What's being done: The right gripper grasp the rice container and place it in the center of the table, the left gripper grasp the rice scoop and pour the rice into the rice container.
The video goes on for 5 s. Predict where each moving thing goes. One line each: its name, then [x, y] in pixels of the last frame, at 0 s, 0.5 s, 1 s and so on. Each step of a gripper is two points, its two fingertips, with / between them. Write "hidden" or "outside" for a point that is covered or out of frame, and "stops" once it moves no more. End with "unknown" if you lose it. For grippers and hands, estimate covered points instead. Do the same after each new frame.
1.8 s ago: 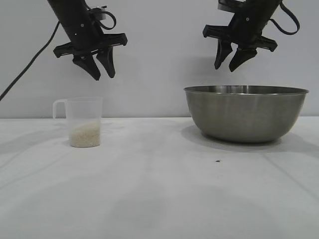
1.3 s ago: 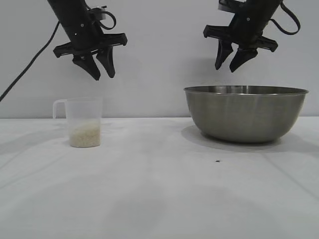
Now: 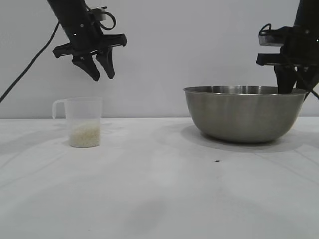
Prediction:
stainless steel bowl: [245, 113] [220, 120] [203, 126] [200, 128] stops
left gripper: [97, 81]/[111, 78] [95, 80]/[110, 78] [95, 78]/[110, 76] [94, 77]/[109, 74] [94, 73]/[108, 71] [93, 68]/[108, 66] [92, 63]/[107, 61] [90, 47]/[104, 46] [90, 32]/[103, 31] [71, 32]/[86, 33] [35, 48]/[55, 49]
right gripper: [285, 104]/[296, 104] [270, 110]/[277, 109] [259, 116]/[264, 115] [248, 105]/[263, 103] [238, 84]/[264, 83] outside outside outside outside outside outside

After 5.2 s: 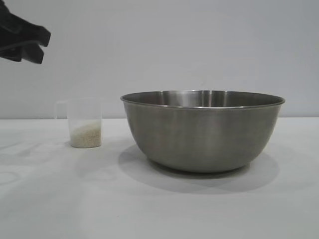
clear plastic measuring cup: [83, 122] [83, 122] [83, 122] [83, 122] [83, 122] [84, 122] [87, 120] [101, 73] [143, 60] [159, 71] [169, 63]
white rice: [85, 136] [85, 136] [85, 136] [85, 136] [85, 136] [85, 136] [87, 132] [99, 86] [137, 72] [150, 82] [163, 73]
left gripper: [19, 61]/[40, 63] [28, 82]/[49, 83] [32, 101]/[52, 101] [28, 121]/[51, 117] [32, 141]/[53, 137] [46, 129]/[64, 126] [59, 114]/[72, 111] [72, 63]/[85, 59] [135, 34]/[144, 30] [172, 45]/[175, 39] [188, 40]/[190, 34]

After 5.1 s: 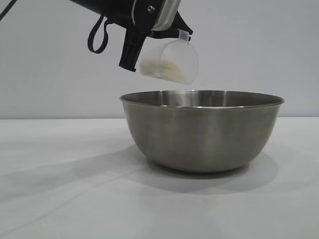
clear plastic measuring cup: [170, 61] [175, 58] [182, 48] [184, 42] [188, 34] [189, 44] [89, 47] [78, 88] [77, 120] [76, 132] [76, 132]
white rice: [164, 71] [176, 75] [185, 75] [190, 84] hidden hidden hidden hidden hidden hidden hidden
left gripper: [190, 39]/[192, 32] [197, 37]/[200, 30] [204, 27]/[208, 21] [207, 21]/[212, 15] [213, 13]/[216, 6] [184, 29]/[189, 23] [75, 42]/[81, 39] [62, 83]/[68, 80] [58, 111]/[65, 107] [39, 121]/[55, 118] outside

